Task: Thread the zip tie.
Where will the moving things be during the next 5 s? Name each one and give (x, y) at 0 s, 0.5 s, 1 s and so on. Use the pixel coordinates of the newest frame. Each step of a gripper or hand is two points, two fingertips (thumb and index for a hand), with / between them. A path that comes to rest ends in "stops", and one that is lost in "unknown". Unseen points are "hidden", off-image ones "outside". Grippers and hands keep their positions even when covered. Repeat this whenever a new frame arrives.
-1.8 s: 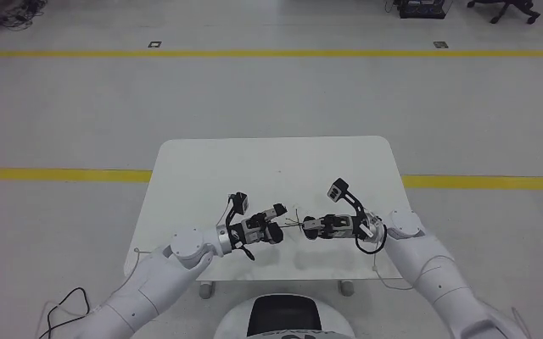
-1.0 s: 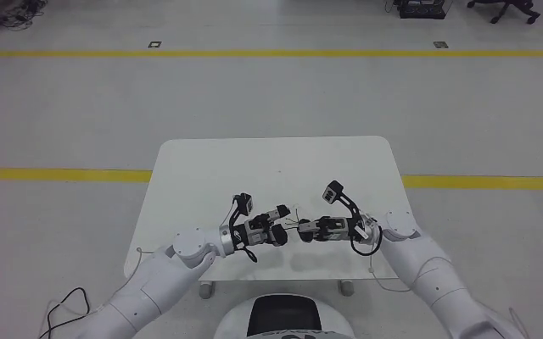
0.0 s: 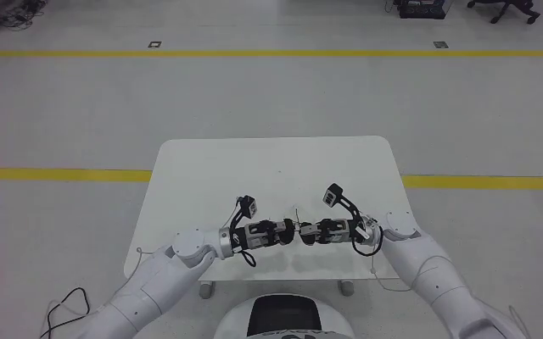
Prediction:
black zip tie: (294, 231) (294, 231) (294, 231) (294, 232) (294, 232) (281, 230) (274, 228) (275, 229) (271, 228) (262, 225) (255, 222)
robot's left gripper: (293, 229)/(293, 224) (295, 230)/(295, 229) (295, 231)/(295, 227) (295, 231)/(295, 229) (296, 231)/(296, 231) (286, 225)/(286, 225) (285, 225)/(285, 224) (285, 225)/(285, 224) (287, 233)/(287, 233) (274, 225)/(274, 225) (264, 217)/(264, 217)
robot's right gripper: (299, 232)/(299, 233) (297, 231)/(297, 232) (297, 232)/(297, 232) (297, 233)/(297, 234) (297, 233)/(297, 233) (314, 216)/(308, 233) (319, 212)/(311, 235) (319, 212)/(311, 235) (319, 212)/(311, 235) (316, 213)/(309, 234) (296, 223)/(312, 220)

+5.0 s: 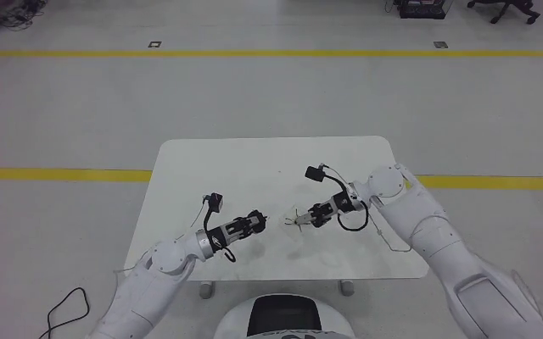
robot's right gripper: (296, 223)/(312, 220) (295, 223)/(311, 220) (292, 224)/(315, 209) (287, 224)/(311, 202) (284, 228)/(304, 198) (278, 232)/(297, 199) (285, 235)/(302, 201) (288, 234)/(305, 199) (292, 229)/(300, 210) (290, 233)/(298, 215) (286, 235)/(293, 219)

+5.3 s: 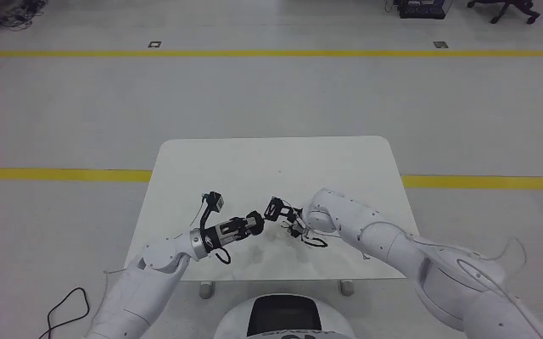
black zip tie: (253, 223) (253, 223) (253, 223) (253, 223) (253, 223) (254, 222) (256, 223) (259, 223) (260, 222) (264, 223) (271, 227)
black zip tie: (294, 228) (294, 228) (294, 228) (293, 225) (291, 217) (290, 209) (288, 201) (291, 197) (294, 193) (297, 190) (299, 187)
robot's left gripper: (263, 219)/(263, 218) (263, 219)/(263, 218) (263, 219)/(263, 218) (263, 219)/(263, 218) (263, 219)/(263, 218) (263, 219)/(263, 218) (265, 218)/(265, 217) (267, 217)/(267, 217) (269, 217)/(269, 217) (269, 214)/(269, 214) (279, 219)/(279, 219)
robot's right gripper: (288, 233)/(293, 222) (288, 228)/(290, 225) (289, 228)/(290, 227) (289, 222)/(289, 222) (287, 215)/(287, 215) (289, 206)/(290, 206) (286, 197)/(286, 197) (289, 191)/(290, 190) (292, 186)/(293, 186) (295, 185)/(295, 185) (299, 182)/(299, 181)

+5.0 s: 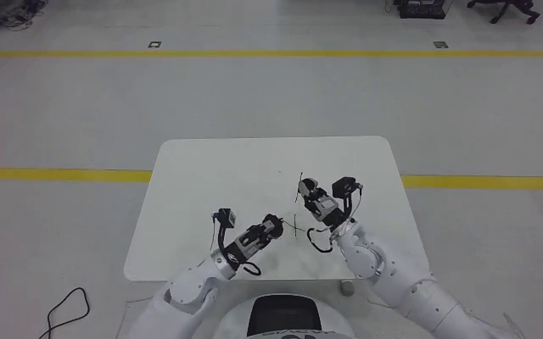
black zip tie: (299, 187) (296, 187) (295, 188) (291, 191) (289, 192) stops
robot's right gripper: (299, 182)/(299, 181) (298, 182)/(298, 181) (295, 184)/(296, 183) (291, 186)/(292, 185) (291, 187)/(292, 187) (289, 189)/(289, 188) stops

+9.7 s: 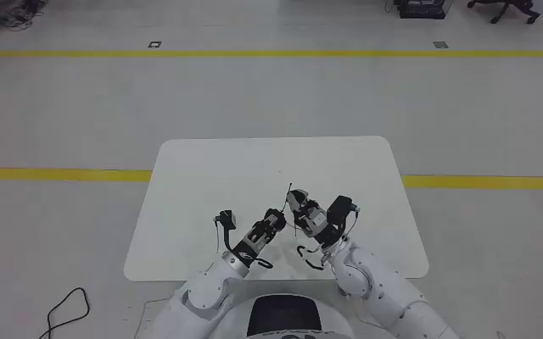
black zip tie: (274, 222) (273, 222) (273, 222) (273, 222) (273, 222) (273, 222) (272, 221) (272, 221) (272, 220) (265, 217) (258, 214)
black zip tie: (287, 197) (287, 197) (285, 198) (284, 199) (283, 200) (284, 201) (283, 201) (283, 202) (283, 203) (276, 199) (269, 194)
robot's left gripper: (280, 212)/(280, 212) (280, 212)/(280, 212) (280, 212)/(280, 212) (280, 212)/(280, 212) (280, 212)/(280, 212) (280, 212)/(280, 212) (279, 212)/(279, 212) (279, 212)/(279, 212) (279, 211)/(279, 211) (270, 206)/(270, 205) (269, 206)/(269, 205)
robot's right gripper: (287, 192)/(288, 192) (287, 192)/(287, 192) (285, 194)/(285, 194) (284, 194)/(284, 194) (283, 195)/(283, 195) (284, 196)/(284, 196) (283, 196)/(283, 196) (284, 196)/(284, 196) (284, 198)/(284, 197) (277, 217)/(303, 190) (282, 211)/(307, 188)

